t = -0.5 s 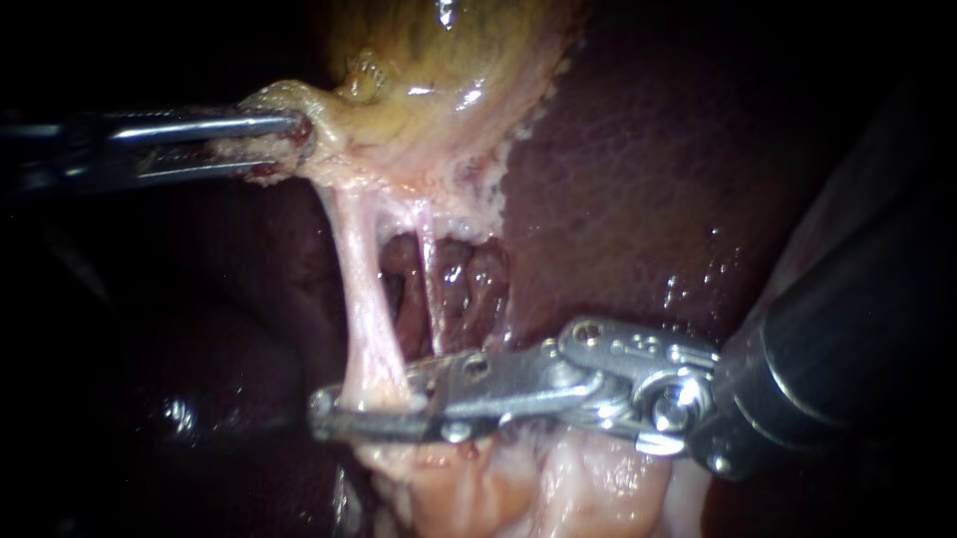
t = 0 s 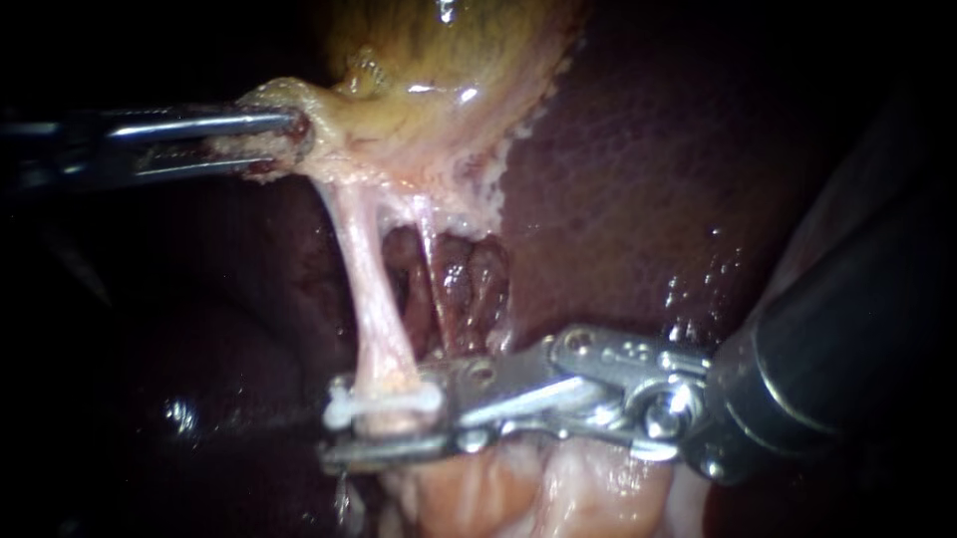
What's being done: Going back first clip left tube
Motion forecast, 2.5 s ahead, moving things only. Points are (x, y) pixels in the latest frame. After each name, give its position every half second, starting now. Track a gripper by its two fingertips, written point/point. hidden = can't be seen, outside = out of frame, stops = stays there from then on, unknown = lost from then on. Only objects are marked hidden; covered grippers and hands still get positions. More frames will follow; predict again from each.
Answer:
white surgical clip: (384, 403) (390, 357) (383, 350) (392, 356) (402, 362) (411, 368)
yellow-green gallbladder: (429, 90) (428, 79) (428, 79) (437, 81) (446, 83) (455, 85)
thick pale pink tube (cystic duct): (374, 302) (378, 275) (375, 273) (390, 281) (404, 288) (419, 296)
left gripper: (307, 120)/(301, 152) (301, 106)/(295, 140) (298, 108)/(292, 140) (328, 115)/(322, 147) (358, 123)/(352, 153) (389, 130)/(383, 160)
right gripper: (329, 390)/(325, 463) (363, 330)/(359, 427) (428, 290)/(423, 392) (481, 277)/(481, 380) (534, 265)/(538, 368) (588, 253)/(595, 356)

